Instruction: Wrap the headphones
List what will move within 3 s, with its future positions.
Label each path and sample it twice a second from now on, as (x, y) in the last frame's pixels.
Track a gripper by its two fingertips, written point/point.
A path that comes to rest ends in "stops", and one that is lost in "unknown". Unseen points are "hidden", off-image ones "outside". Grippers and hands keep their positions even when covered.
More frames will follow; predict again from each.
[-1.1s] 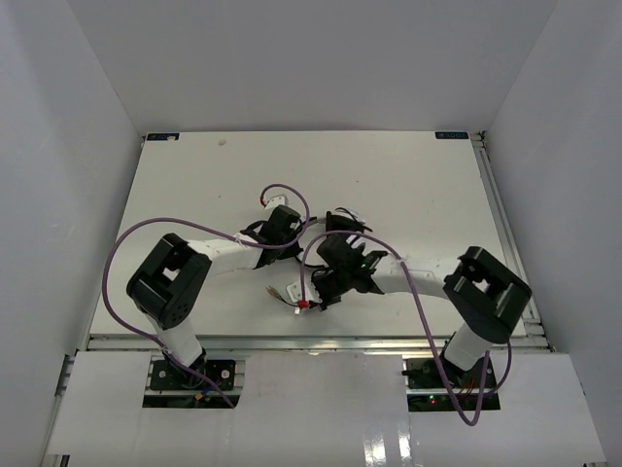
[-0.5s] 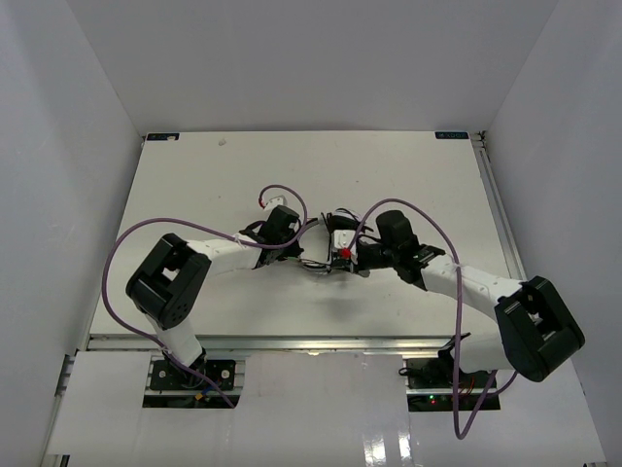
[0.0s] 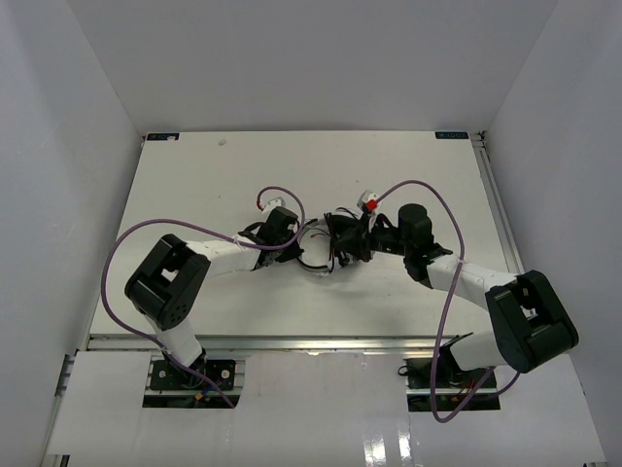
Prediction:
black headphone cable: (330, 236) (332, 240) (328, 245) (326, 250) stops
robot's left gripper: (300, 252)/(301, 252) (300, 253)/(301, 253) (292, 250)/(313, 244) (282, 237)/(307, 232) (258, 232)/(289, 239) (231, 242)/(261, 259) unknown
robot's right gripper: (334, 243)/(334, 243) (331, 231)/(331, 231) (327, 240)/(337, 231) (337, 230)/(355, 208) (354, 230)/(371, 209) (415, 219)/(447, 213) unknown

